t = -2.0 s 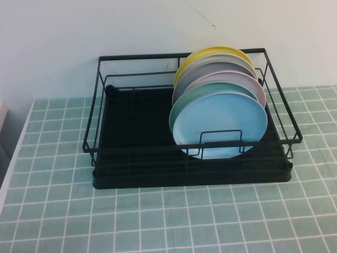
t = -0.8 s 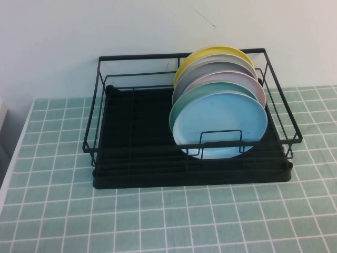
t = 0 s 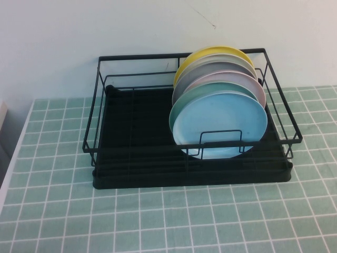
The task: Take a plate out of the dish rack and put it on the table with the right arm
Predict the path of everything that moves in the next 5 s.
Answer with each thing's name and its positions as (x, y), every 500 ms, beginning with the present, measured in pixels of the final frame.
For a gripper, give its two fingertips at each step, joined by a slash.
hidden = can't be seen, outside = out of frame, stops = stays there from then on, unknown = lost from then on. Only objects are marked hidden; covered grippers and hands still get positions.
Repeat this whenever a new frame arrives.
light blue plate: (220, 126) (220, 126) (220, 126) (220, 126) (220, 126) (220, 126) (220, 126) (220, 126) (220, 126) (218, 125) (216, 112)
robot's right gripper: outside outside outside outside outside outside (296, 81)/(297, 79) (257, 96)/(263, 81) (253, 112)/(257, 98) (243, 105)/(246, 96) (241, 97)/(242, 93)

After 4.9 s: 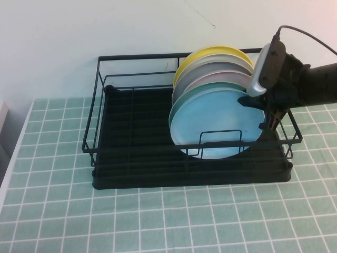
light blue plate: (217, 124) (209, 66) (202, 15) (232, 88) (248, 180) (232, 210) (227, 211) (221, 218) stops
robot's right gripper: (243, 99)/(244, 96) (236, 50)/(238, 46) outside (256, 39)/(259, 36) (286, 165)/(289, 163) (264, 188)/(267, 187) (261, 192)/(264, 192) (258, 194)/(264, 194) (253, 177)/(264, 176) (327, 93)/(328, 91) outside

